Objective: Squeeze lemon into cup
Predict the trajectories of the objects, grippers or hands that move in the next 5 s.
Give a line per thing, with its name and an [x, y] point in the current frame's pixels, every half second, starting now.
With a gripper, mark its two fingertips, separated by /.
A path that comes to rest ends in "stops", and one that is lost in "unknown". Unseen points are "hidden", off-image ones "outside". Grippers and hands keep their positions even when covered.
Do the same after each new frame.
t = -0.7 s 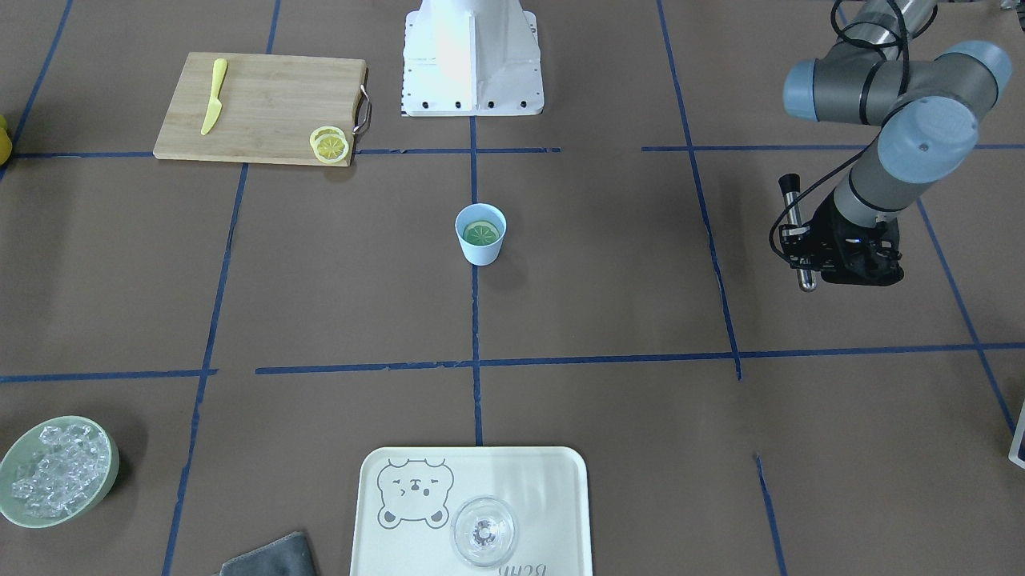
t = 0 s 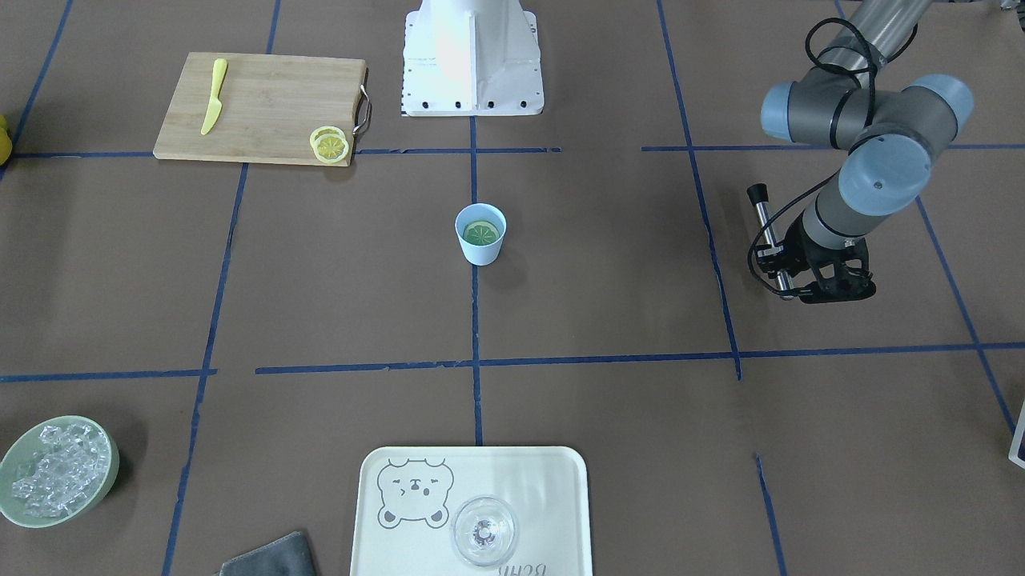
robot's left gripper: [787, 272]/[771, 273] [782, 274]/[764, 274] [802, 271]/[753, 273] [841, 273]/[781, 273] [980, 270]/[906, 261] outside outside outside stops

